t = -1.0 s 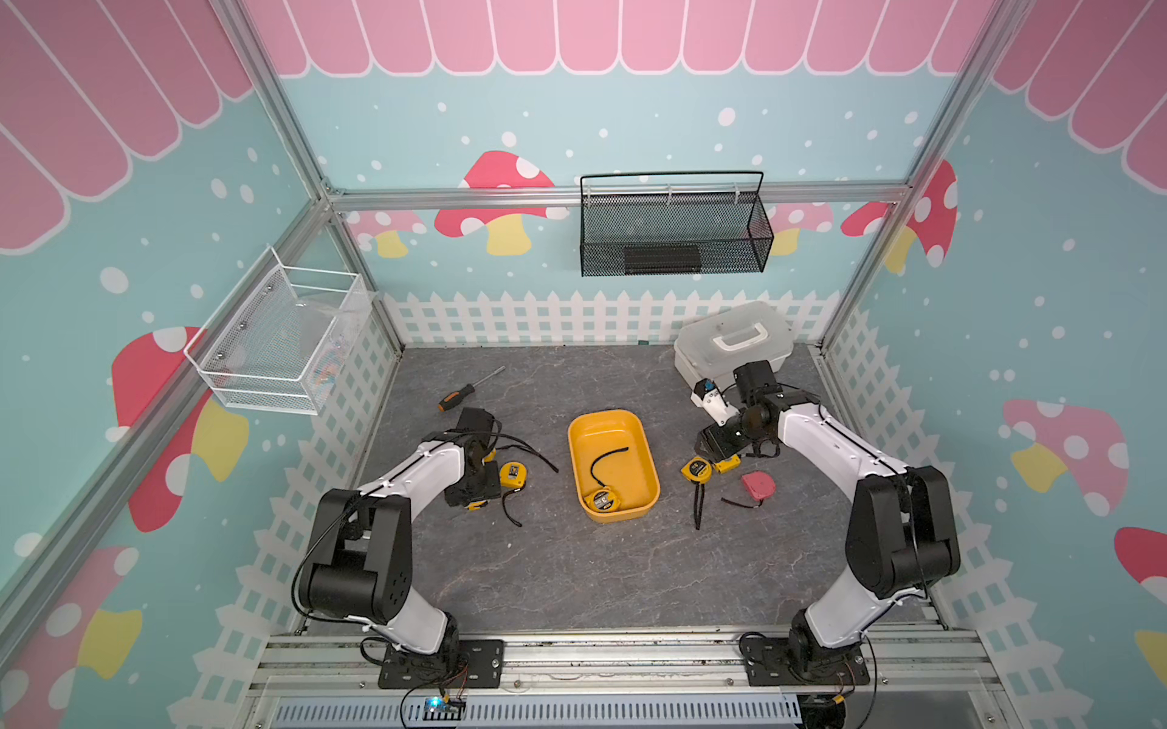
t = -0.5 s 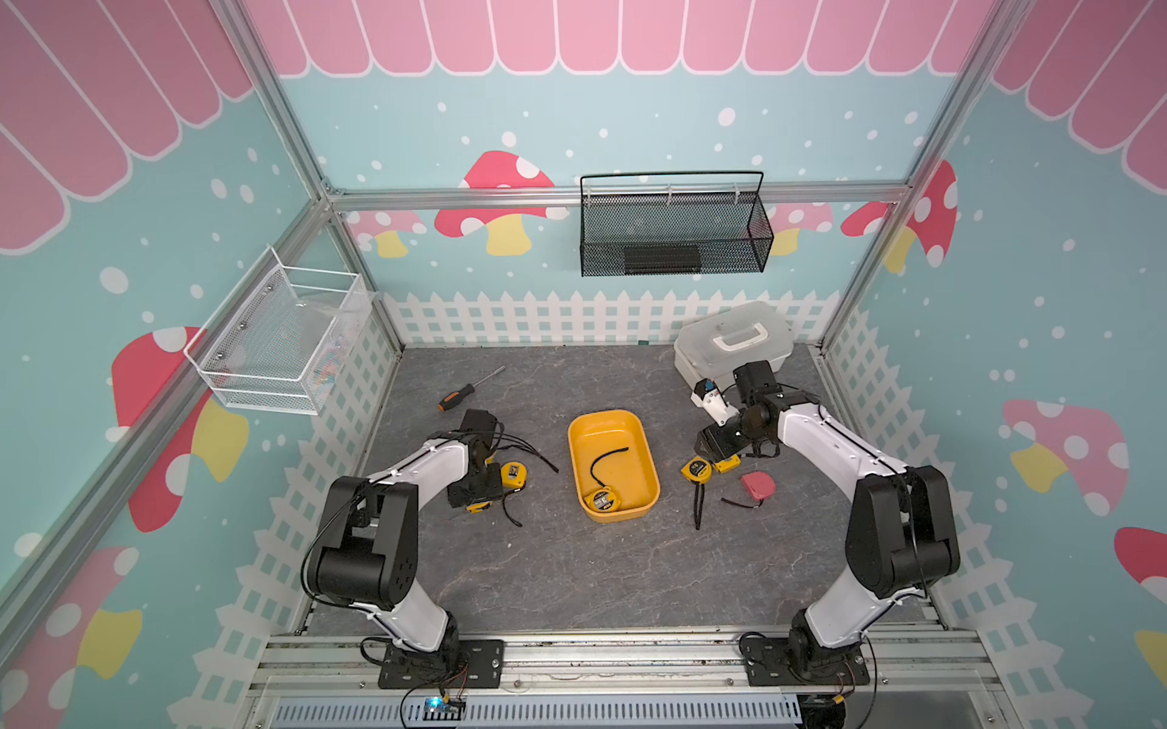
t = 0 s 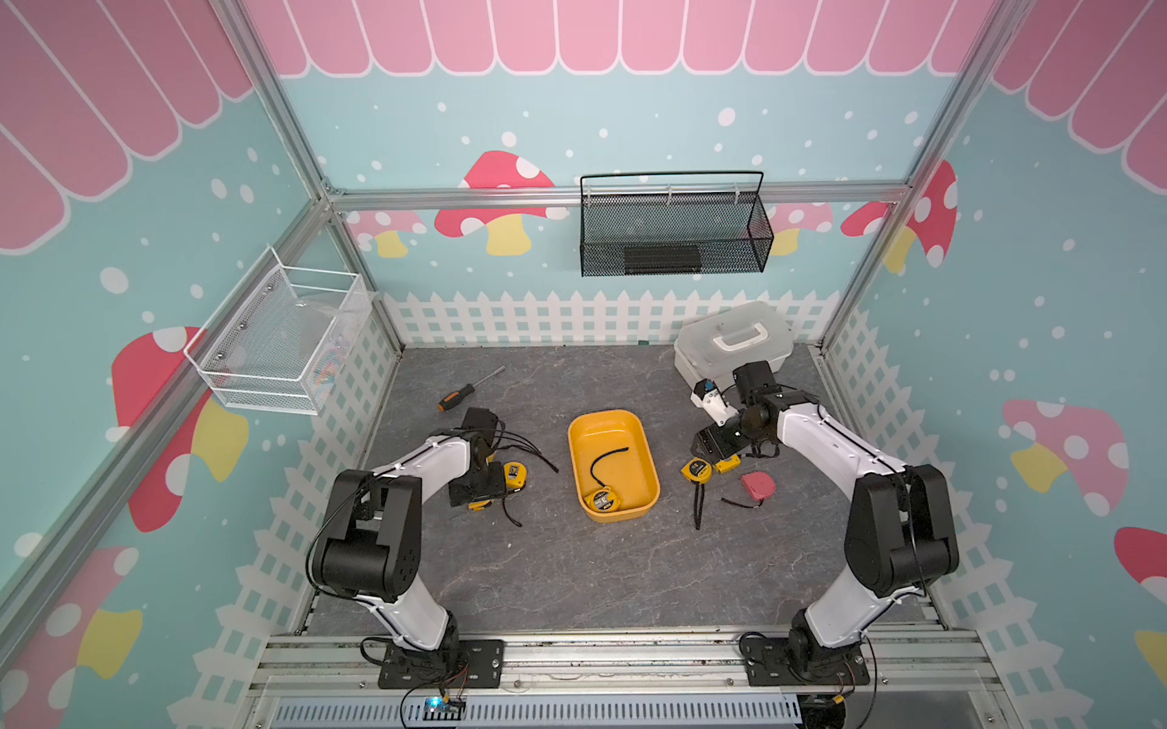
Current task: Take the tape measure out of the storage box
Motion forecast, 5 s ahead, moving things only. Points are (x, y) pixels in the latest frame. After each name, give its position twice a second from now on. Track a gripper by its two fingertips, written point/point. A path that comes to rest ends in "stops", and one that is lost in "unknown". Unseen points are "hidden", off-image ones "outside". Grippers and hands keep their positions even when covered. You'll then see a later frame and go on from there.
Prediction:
robot's left gripper: (468, 500)/(497, 494) (460, 487)/(492, 480) (454, 473)/(487, 465) (456, 474)/(489, 465) stops
robot's right gripper: (694, 452)/(719, 437) (677, 446)/(704, 430) (624, 468)/(645, 443) (600, 497)/(619, 469) (598, 512)/(614, 486) (602, 509)/(618, 484) (602, 501)/(619, 472) (600, 504)/(616, 475) (603, 501)/(616, 480) (607, 479)/(621, 458) (650, 430)/(667, 412)

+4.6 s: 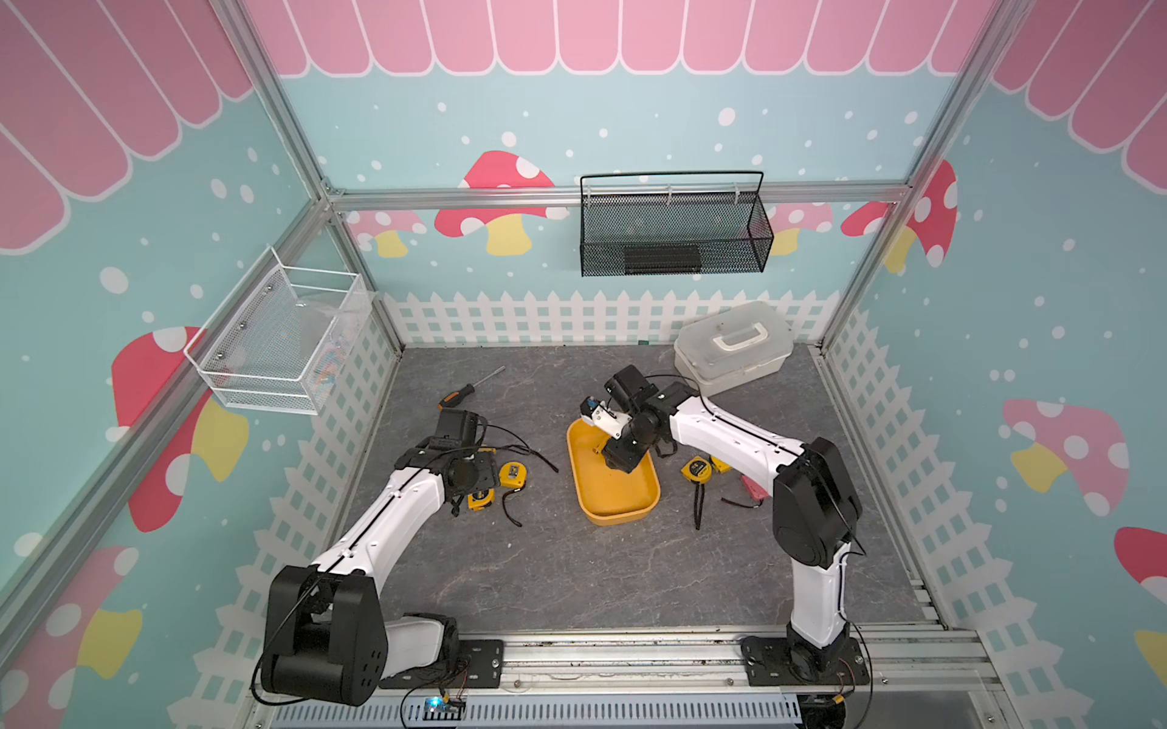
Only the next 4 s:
robot's left gripper: (458, 483)/(491, 474) (458, 483)/(491, 474) (457, 484)/(490, 474) (457, 484)/(490, 475) (457, 486)/(490, 476) (453, 485)/(486, 475) (423, 477)/(469, 460) (428, 458)/(472, 444) (441, 441)/(485, 432)
robot's right gripper: (611, 463)/(626, 442) (664, 423)/(682, 407) (687, 434)/(706, 420) (697, 448)/(716, 434) (700, 452)/(718, 438) (696, 453)/(721, 436) (705, 443)/(742, 424) (734, 458)/(778, 448) (738, 449)/(784, 442)

